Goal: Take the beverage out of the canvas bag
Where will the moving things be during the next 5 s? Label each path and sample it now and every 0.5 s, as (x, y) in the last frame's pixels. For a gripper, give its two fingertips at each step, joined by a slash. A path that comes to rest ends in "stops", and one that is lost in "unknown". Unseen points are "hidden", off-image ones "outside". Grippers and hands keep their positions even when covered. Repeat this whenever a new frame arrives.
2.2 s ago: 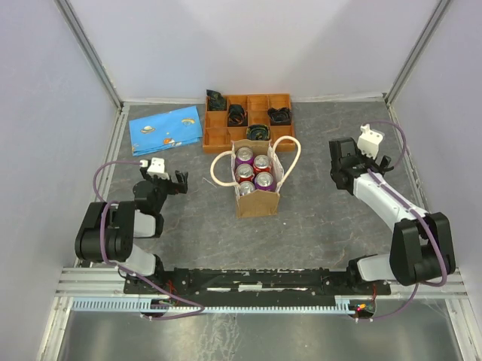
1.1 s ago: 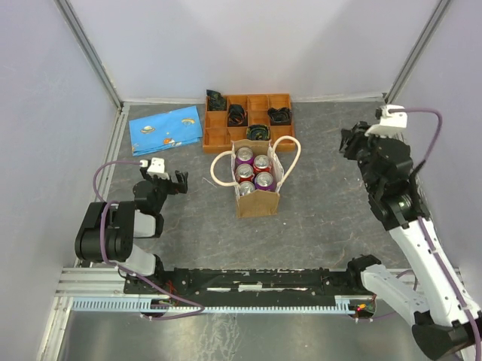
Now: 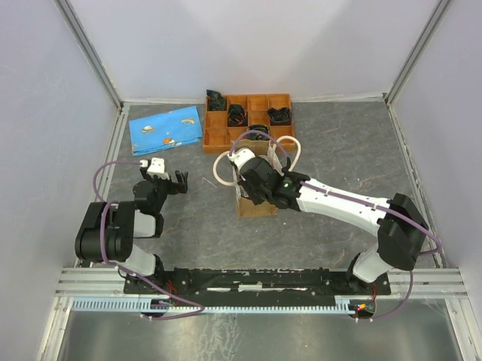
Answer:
robot's right gripper: (251, 194)/(253, 192) (245, 202)/(266, 187) (245, 202)/(263, 186) (242, 198)/(259, 181) (235, 202)/(251, 184) (233, 201)/(249, 184) (233, 201)/(249, 186) (236, 201)/(250, 188) (237, 201)/(251, 188) (242, 187)/(257, 173) (290, 144)/(312, 136)

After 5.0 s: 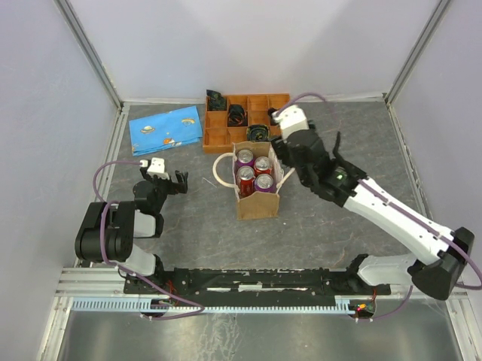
robot's right gripper: (283, 147)/(304, 138) (339, 139)/(363, 140) (329, 166)/(349, 168) (322, 165)/(341, 168) (319, 162)/(343, 166) (325, 137)/(350, 140) (274, 151)/(285, 146) (255, 182)/(275, 168) (257, 196)/(277, 180) (256, 196)/(275, 182) (259, 194)/(273, 183)

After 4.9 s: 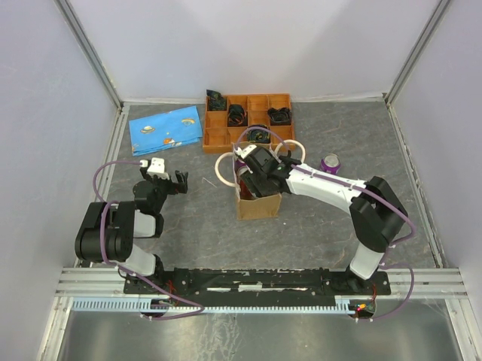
purple soda can: hidden (269, 183) (298, 126) hidden (309, 149) (301, 163) (298, 169) stops
robot's right gripper: (258, 194)/(273, 183) (259, 181)/(274, 169) (293, 127)/(317, 119) (334, 124)/(359, 123) (302, 149)/(322, 145) (294, 163)/(312, 159) (291, 171)/(309, 167) (291, 168)/(315, 164) (299, 136)/(326, 132) (262, 151)/(269, 147) (253, 160)/(262, 155)

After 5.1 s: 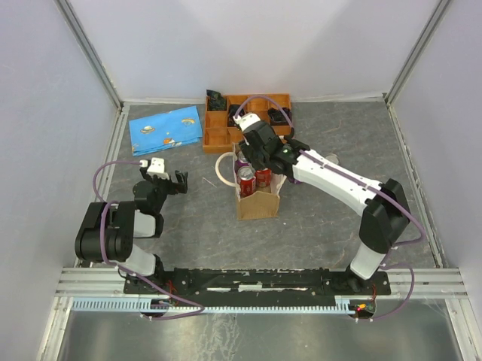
red cola can: (263, 171) (263, 171) (263, 171) (263, 171) (263, 171) (263, 171) (270, 161) (283, 141) hidden hidden (324, 191)
robot's right gripper: (252, 162)/(263, 156) (255, 159)/(272, 151) (254, 160)/(271, 153) (254, 167)/(272, 160) (254, 169)/(271, 162) (254, 168)/(271, 162) (255, 160)/(272, 152) (262, 142)/(281, 133) (322, 133)/(348, 129) (329, 180)/(351, 180) (317, 184)/(337, 184)

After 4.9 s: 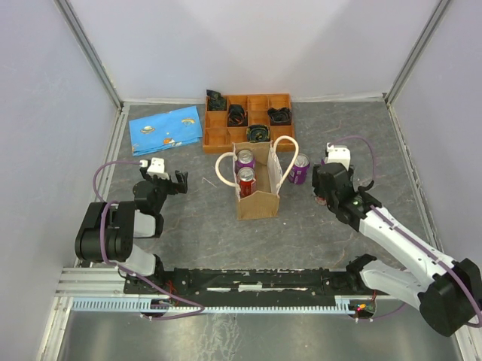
canvas bag: (257, 182) (257, 182) (257, 182) (257, 182) (257, 182) (256, 182) (253, 182) (253, 181) (243, 180) stops
red cola can: (246, 182) (246, 182) (246, 182) (246, 182) (246, 182) (246, 182) (245, 182) (245, 180) (241, 176) (240, 169) hidden
robot's right gripper: (317, 183)/(337, 183) (316, 186)/(336, 187) (313, 184)/(339, 187) (315, 145)/(341, 147) (251, 162)/(273, 150) (241, 184)/(262, 169) (236, 189)/(256, 176) (238, 183)/(253, 176) (228, 184)/(243, 175) (234, 166)/(250, 155) (281, 140)/(304, 132)

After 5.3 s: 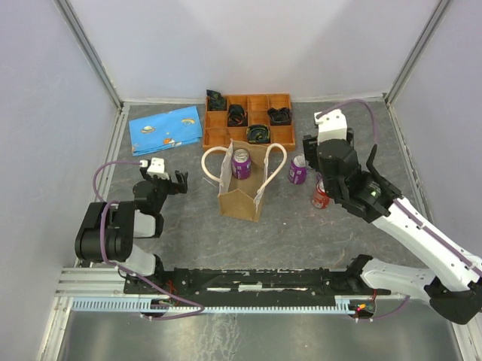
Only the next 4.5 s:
robot's right gripper: (311, 147)/(335, 143) (294, 186)/(313, 179) (294, 196)/(313, 192) (298, 189)/(316, 187) (295, 190)/(318, 188) (294, 170)/(319, 166) (265, 140)/(289, 131) (236, 155)/(252, 147) (231, 162)/(250, 152) (235, 163)/(254, 154)

